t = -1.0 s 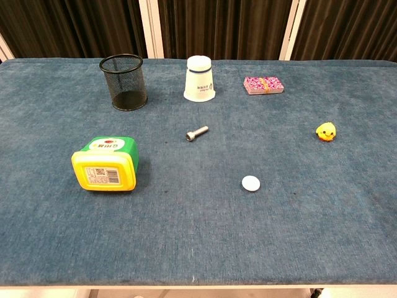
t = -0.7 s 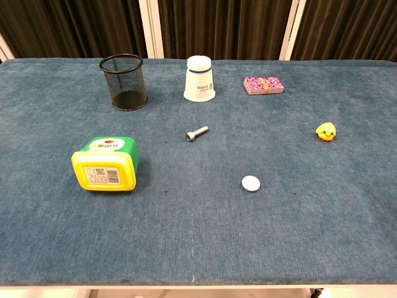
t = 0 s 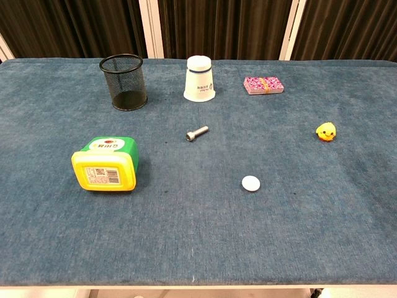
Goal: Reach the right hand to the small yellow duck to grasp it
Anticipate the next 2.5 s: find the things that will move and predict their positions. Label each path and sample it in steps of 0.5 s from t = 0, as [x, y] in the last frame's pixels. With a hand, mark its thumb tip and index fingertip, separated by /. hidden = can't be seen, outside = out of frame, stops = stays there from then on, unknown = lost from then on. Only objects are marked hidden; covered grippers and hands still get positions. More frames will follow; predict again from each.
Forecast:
small yellow duck: [326, 132] [326, 132] [326, 132] [326, 132] [325, 130] [324, 107]
black and silver robot hand: outside [396, 122]/[375, 81] [359, 137]/[341, 102] [336, 141]/[325, 116] [327, 139]/[321, 121] [325, 115]/[321, 98]

